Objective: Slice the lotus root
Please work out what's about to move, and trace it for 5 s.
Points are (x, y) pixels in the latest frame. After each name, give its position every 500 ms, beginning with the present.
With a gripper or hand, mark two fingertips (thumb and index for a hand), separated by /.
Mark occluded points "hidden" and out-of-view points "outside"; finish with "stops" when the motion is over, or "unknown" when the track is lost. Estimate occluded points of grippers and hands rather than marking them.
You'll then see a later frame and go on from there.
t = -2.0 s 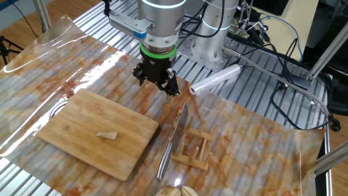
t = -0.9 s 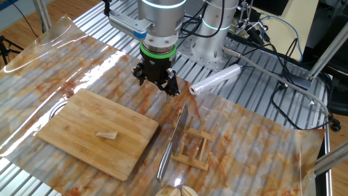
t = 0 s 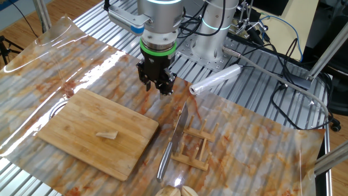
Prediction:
gripper: (163, 98)/(148, 89) (157, 96)/(154, 94) (157, 97)/(157, 97) (164, 106)/(159, 102) (169, 116)/(161, 110) (175, 123)/(165, 116) (177, 127)/(166, 122) (179, 133)/(168, 127) (178, 136)/(168, 131) stops

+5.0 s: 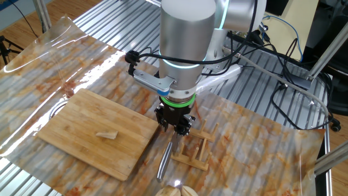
gripper: (179, 137)/(168, 131) (179, 137)/(168, 131) (178, 137)/(168, 131) (181, 138)/(166, 130) (179, 137)/(168, 131) (179, 136)/(169, 131) (180, 138)/(170, 133) (180, 140)/(170, 135) (178, 142)/(168, 137) stops

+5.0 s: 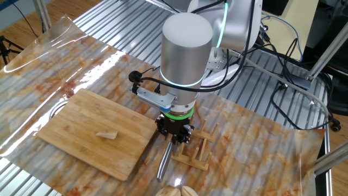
steel kitchen knife: (173, 139) (173, 139) (173, 139) (173, 139) (173, 139) (174, 139) (174, 139) (175, 139) (176, 138) (178, 137) (177, 130)
gripper: (179, 144)/(168, 139) (179, 144)/(169, 140) (179, 146)/(169, 142) (179, 146)/(169, 142) (178, 145)/(172, 143) (177, 145)/(174, 143) (177, 144)/(176, 144) (177, 144)/(176, 144) (177, 144)/(177, 144) (179, 143)/(179, 142) (178, 136)/(178, 136)

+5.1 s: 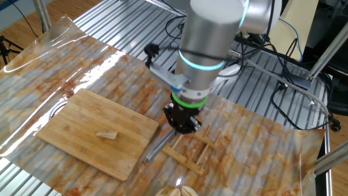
steel kitchen knife: (177, 128) (175, 121) (164, 120) (153, 118) (138, 123) (123, 125) (105, 123) (98, 120) (93, 119) stops
gripper: (178, 134)/(177, 134) (178, 128)/(177, 127) (169, 120)/(169, 120) (157, 123)/(157, 123) (139, 130)/(138, 130) (123, 130)/(123, 130) (108, 128)/(108, 128) (99, 125)/(99, 125) stops

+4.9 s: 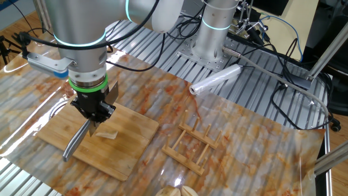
steel kitchen knife: (93, 119) (93, 119) (91, 118) (83, 117) (77, 119) (77, 124) (78, 129) stops
gripper: (97, 125)/(96, 125) (97, 126)/(96, 126) (97, 125)/(97, 125) (89, 122)/(89, 122) (82, 125)/(82, 125) (82, 130)/(82, 130) (82, 133)/(82, 133) (82, 137)/(82, 137) stops

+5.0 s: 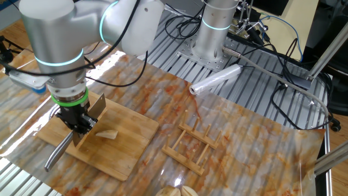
steel kitchen knife: (77, 131) (81, 126) (85, 124) (83, 116) (83, 115) (83, 115) (87, 114) (91, 115) (94, 116) (98, 119) (104, 127)
pale lotus root piece: (108, 135) (108, 135) (108, 135) (108, 135) (109, 137) (110, 139) (116, 142) stops
human hand: outside outside outside outside outside (109, 143)/(114, 134) (115, 145)/(121, 133) outside outside outside outside
gripper: (82, 135)/(82, 135) (87, 132)/(87, 132) (88, 126)/(88, 126) (86, 122)/(86, 122) (85, 121)/(85, 121) (88, 119)/(88, 118) (92, 119)/(92, 119) (94, 120)/(94, 119) (98, 121)/(98, 121) (107, 129)/(106, 129) (110, 136)/(109, 136)

